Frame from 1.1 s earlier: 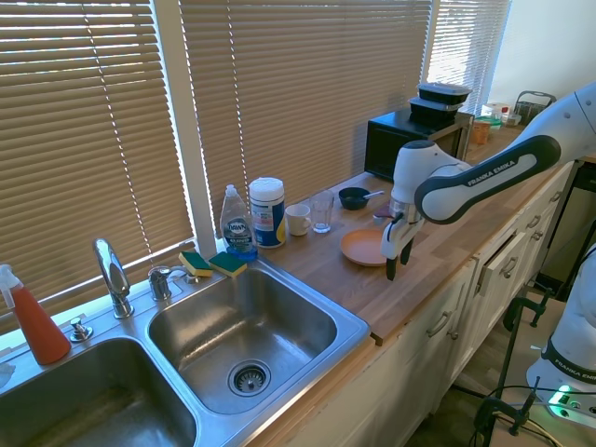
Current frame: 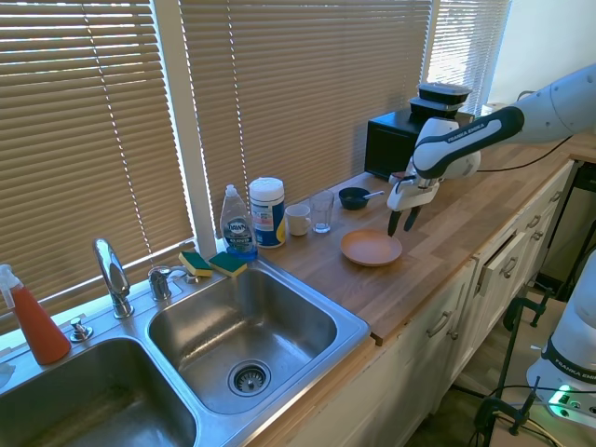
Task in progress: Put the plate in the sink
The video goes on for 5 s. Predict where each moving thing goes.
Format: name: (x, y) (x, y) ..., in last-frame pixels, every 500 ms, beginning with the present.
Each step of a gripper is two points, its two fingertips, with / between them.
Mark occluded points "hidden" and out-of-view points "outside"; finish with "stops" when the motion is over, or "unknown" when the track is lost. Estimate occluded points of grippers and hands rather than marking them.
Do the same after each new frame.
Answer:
orange plate: (371, 247) (371, 247) (371, 247) (369, 248) (365, 248) (360, 248) (352, 248) (320, 249) (304, 261) (254, 313) (239, 362)
gripper: (404, 231)/(389, 236) (388, 233)/(374, 235) (383, 237)/(370, 240) (380, 238)/(370, 240) (375, 244)/(370, 244) (372, 245)/(372, 245) (368, 235)/(368, 235) (339, 236)/(339, 236) (320, 251)/(320, 251) (276, 293)/(276, 293) (258, 337)/(258, 337)

